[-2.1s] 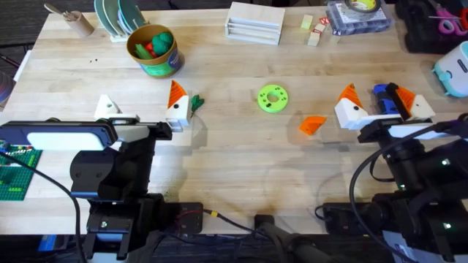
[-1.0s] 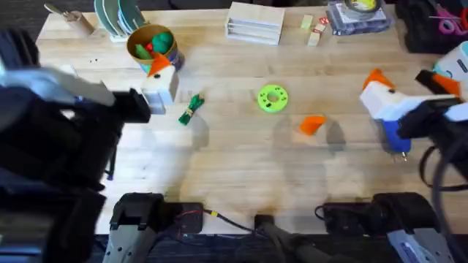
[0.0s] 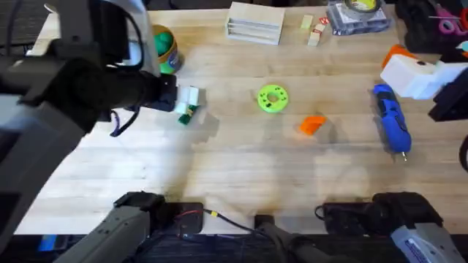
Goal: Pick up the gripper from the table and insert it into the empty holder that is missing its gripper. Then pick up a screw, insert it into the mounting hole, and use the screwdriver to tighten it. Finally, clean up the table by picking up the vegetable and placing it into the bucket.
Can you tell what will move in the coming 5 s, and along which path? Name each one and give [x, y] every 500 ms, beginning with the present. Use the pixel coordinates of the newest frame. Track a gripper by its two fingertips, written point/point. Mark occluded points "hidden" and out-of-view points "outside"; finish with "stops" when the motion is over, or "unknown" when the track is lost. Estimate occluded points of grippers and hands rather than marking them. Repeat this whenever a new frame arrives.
left gripper: [124, 64]/[189, 89] [143, 73]/[196, 99] [125, 57]/[198, 84] [107, 41]/[200, 70] [103, 41]/[203, 67] [110, 51]/[205, 73] [117, 61]/[208, 80] [137, 73]/[216, 91] [149, 80]/[221, 98] [158, 85]/[224, 106] [161, 87]/[225, 109]

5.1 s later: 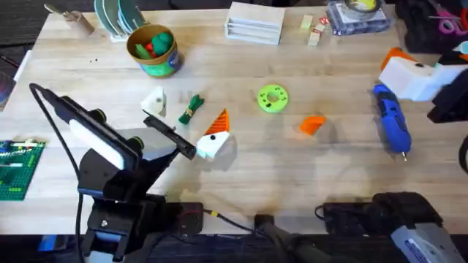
orange gripper finger: [312, 125] [312, 125] [312, 125] [312, 125] [312, 125] [312, 125] [312, 125] [312, 125] [312, 113] [312, 99] [246, 122]
left gripper: [161, 87]/[225, 109] [161, 87]/[225, 109] [189, 94]/[244, 136] [213, 113]/[254, 174] [218, 118]/[254, 183] [218, 119]/[254, 182] [218, 120]/[254, 182] [219, 121]/[254, 182] [219, 121]/[254, 182] [219, 121]/[254, 182] [215, 117]/[254, 175]
right gripper: [396, 47]/[445, 54] [396, 47]/[445, 54] [396, 47]/[445, 54] [396, 47]/[445, 54] [369, 72]/[415, 73] [341, 97]/[379, 91] [323, 111]/[351, 102] [306, 125]/[324, 113] [305, 114]/[318, 107] [308, 96]/[316, 97] [241, 119]/[245, 126]

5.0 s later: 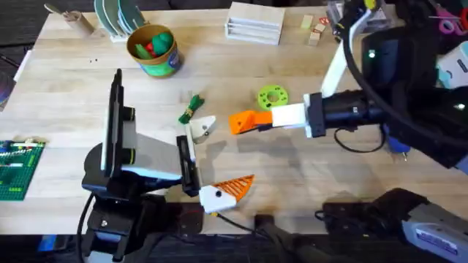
orange gripper finger: [246, 122] [225, 128] [218, 128] [214, 126] [208, 121] [206, 119] [207, 119] [210, 122] stops
left gripper: [215, 117]/[254, 175] [210, 111]/[253, 165] [207, 109]/[253, 161] [205, 108]/[251, 157] [202, 107]/[249, 152] [202, 106]/[249, 151] [202, 106]/[250, 152] [217, 113]/[252, 157] [233, 121]/[252, 160] stops
right gripper: [241, 119]/[245, 126] [220, 124]/[225, 133] [214, 125]/[219, 133] [209, 123]/[214, 131] [199, 120]/[206, 128] [194, 120]/[204, 128] [194, 121]/[205, 130] [201, 110]/[211, 121] [220, 75]/[229, 89] [239, 62]/[251, 73] [248, 83]/[260, 89]

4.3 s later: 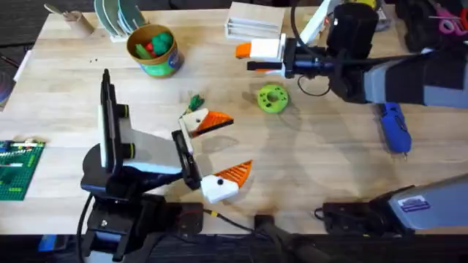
right gripper: [236, 53]/[247, 66] [244, 74]/[257, 83] [252, 95]/[266, 99] [259, 111]/[274, 111] [262, 108]/[275, 109] [264, 107]/[274, 108] [264, 105]/[273, 107] [265, 104]/[272, 107] [266, 104]/[272, 107] [268, 100]/[273, 102] [269, 92]/[273, 94]

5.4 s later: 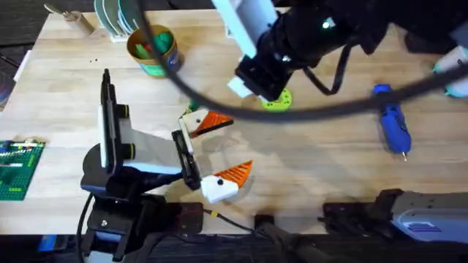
right gripper: [238, 92]/[243, 94] [213, 110]/[218, 112] [201, 119]/[205, 121] [198, 120]/[203, 122] stops

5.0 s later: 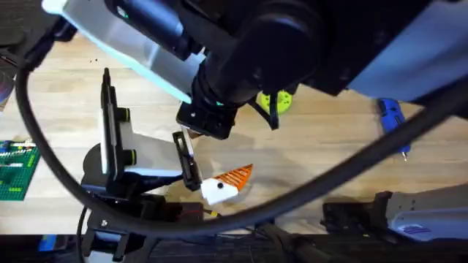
orange gripper finger: [213, 123] [213, 123] [213, 123] [213, 123] [213, 123] [213, 124] [213, 124] [215, 127] [222, 140] stops
small black screw: hidden hidden hidden hidden hidden hidden hidden [202, 127] [205, 139] stops
left gripper: [235, 123]/[253, 164] [235, 123]/[253, 164] [235, 123]/[253, 164] [235, 123]/[253, 164] [235, 123]/[253, 164] [235, 123]/[253, 165] [235, 123]/[253, 165] [237, 128]/[251, 160] [242, 139]/[245, 147] stops
right gripper: [197, 121]/[202, 123] [197, 121]/[202, 123] [197, 121]/[202, 123] [197, 121]/[202, 123] [196, 121]/[203, 125] [194, 116]/[205, 124] [191, 106]/[203, 117] [226, 59]/[238, 70] [297, 27]/[310, 34] [387, 38]/[403, 32] [403, 68]/[420, 58]

